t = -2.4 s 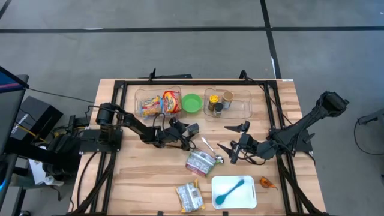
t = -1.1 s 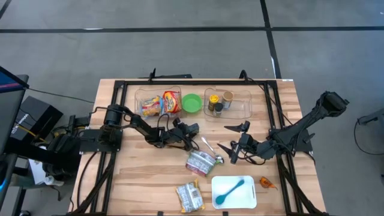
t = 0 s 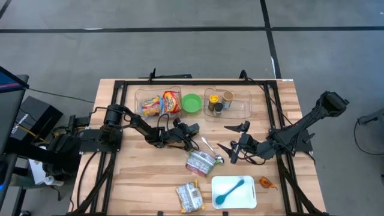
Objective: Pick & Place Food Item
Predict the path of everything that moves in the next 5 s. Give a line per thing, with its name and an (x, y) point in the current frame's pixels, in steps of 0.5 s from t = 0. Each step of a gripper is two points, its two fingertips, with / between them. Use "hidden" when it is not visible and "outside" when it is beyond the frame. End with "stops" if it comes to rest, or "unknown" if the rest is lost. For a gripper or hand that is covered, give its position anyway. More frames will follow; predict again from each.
dark spice container: (193, 130) (193, 128) (194, 129) (184, 131) (187, 140) (200, 145) (204, 146) stops
robot's left gripper: (194, 129)/(196, 134) (194, 128)/(196, 133) (196, 130)/(198, 134) (188, 131)/(188, 137) (190, 140)/(189, 146) (202, 147)/(201, 152) (208, 147)/(207, 153) (208, 147)/(208, 153) (208, 147)/(208, 153) (206, 148)/(206, 153) (205, 149)/(204, 155)
robot's right gripper: (218, 144)/(224, 127) (218, 144)/(224, 127) (218, 144)/(224, 127) (218, 144)/(224, 127) (216, 149)/(221, 133) (215, 151)/(218, 135) (214, 152)/(216, 137) (210, 152)/(212, 137) (210, 151)/(212, 137) (209, 150)/(211, 136) (206, 150)/(207, 136)

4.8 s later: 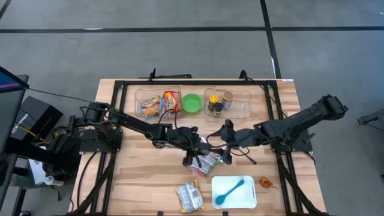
dark spice container: (204, 148) (203, 148) (202, 148) (202, 148) (202, 148) (202, 148) (202, 148) (202, 148) (204, 148) (212, 143) (228, 123)
robot's left gripper: (205, 149)/(204, 155) (204, 149)/(203, 155) (203, 150)/(202, 155) (204, 149)/(203, 155) (205, 148)/(204, 154) (204, 148)/(204, 154) (205, 148)/(204, 154) (205, 147)/(204, 155) (204, 146)/(202, 157) (199, 142)/(198, 154) (197, 138)/(197, 149)
robot's right gripper: (209, 149)/(210, 135) (202, 153)/(204, 139) (201, 159)/(202, 145) (202, 157)/(203, 145) (203, 155)/(204, 146) (203, 153)/(204, 147) (203, 153)/(204, 148) (203, 153)/(204, 148) (204, 153)/(205, 148) (212, 149)/(213, 144) (226, 125)/(229, 120)

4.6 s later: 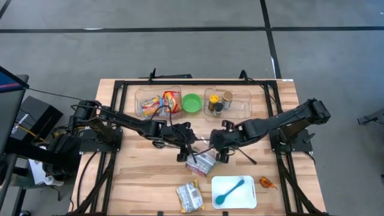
dark spice container: (214, 142) (231, 118) (238, 103) (235, 105) (233, 108) (231, 109) (228, 110) stops
robot's right gripper: (215, 146)/(216, 140) (230, 119)/(233, 114) (238, 103)/(242, 99) (232, 106)/(235, 103) (231, 110)/(234, 107) (229, 110)/(232, 107) (227, 112)/(229, 109) (225, 113)/(228, 109) (225, 113)/(229, 108) (227, 110)/(231, 105) (230, 112)/(234, 106)

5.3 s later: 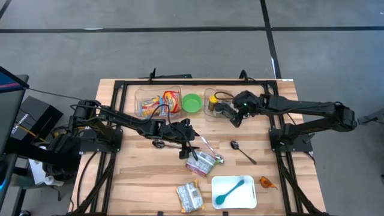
robot's right gripper: (230, 113)/(234, 108) (239, 127)/(241, 121) (251, 149)/(253, 142) (259, 160)/(261, 153) (266, 176)/(269, 169) (269, 182)/(273, 175) (268, 184)/(272, 177) (267, 186)/(271, 179) (266, 182)/(270, 176) (269, 183)/(272, 177) (270, 180)/(271, 180)

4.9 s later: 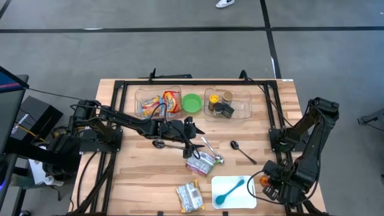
orange sauce bottle: (268, 182) (268, 181) (264, 174) (257, 162) (244, 142) (240, 116) (241, 102) (241, 100) (241, 106) (238, 106) (238, 107)
robot's right gripper: (270, 180)/(271, 179) (271, 178)/(271, 178) (271, 173)/(271, 173) (262, 159)/(262, 159) (252, 140)/(252, 140) (247, 112)/(247, 112) (251, 95)/(251, 95) (248, 95)/(248, 95) (244, 99)/(244, 99) (239, 100)/(239, 100) (241, 101)/(241, 101)

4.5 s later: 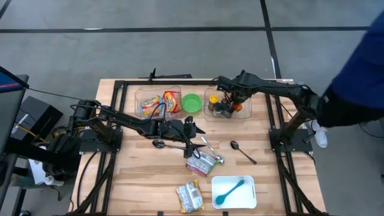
robot's left gripper: (205, 134)/(206, 146) (205, 134)/(206, 146) (205, 134)/(206, 145) (205, 134)/(206, 146) (205, 134)/(206, 146) (205, 134)/(205, 146) (203, 135)/(203, 147) (200, 136)/(200, 148) (186, 142)/(186, 152) (178, 140)/(178, 150) (174, 139)/(173, 149)
robot's right gripper: (239, 100)/(239, 100) (241, 101)/(241, 101) (240, 101)/(241, 101) (240, 102)/(243, 100) (243, 98)/(245, 96) (240, 108)/(242, 106) (232, 127)/(232, 127) (231, 141)/(231, 141) (230, 141)/(230, 141) stops

